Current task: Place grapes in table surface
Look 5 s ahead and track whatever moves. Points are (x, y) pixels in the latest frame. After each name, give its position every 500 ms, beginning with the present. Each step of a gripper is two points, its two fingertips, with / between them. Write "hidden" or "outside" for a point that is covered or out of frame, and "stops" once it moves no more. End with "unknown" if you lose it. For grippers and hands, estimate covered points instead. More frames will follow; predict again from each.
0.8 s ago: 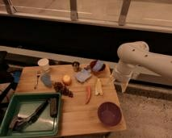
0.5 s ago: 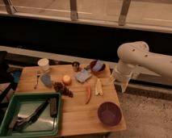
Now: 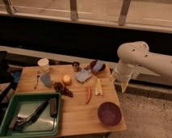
robot's right gripper: (109, 83)/(126, 91) (109, 83)/(126, 91) (109, 83)/(126, 91) (102, 78)/(119, 85) (83, 73)/(99, 77) (73, 73)/(89, 76) (73, 73)/(89, 76) (64, 75)/(80, 77) (57, 81)/(72, 83) (56, 83)/(70, 84) (56, 84)/(70, 86)

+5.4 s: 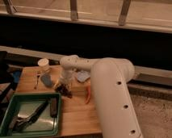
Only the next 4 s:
bunch of dark red grapes: (63, 90) (62, 90) (62, 90) (63, 85) (67, 80) (75, 84) (74, 94) (74, 94) (74, 96)
robot's right gripper: (58, 89)/(71, 91) (62, 90)/(67, 91) (64, 89)/(65, 89) (64, 86)/(65, 86) (69, 77)/(70, 77) (76, 82)/(77, 82) (72, 92)/(77, 93) (69, 92)/(83, 95) (67, 91)/(81, 94)

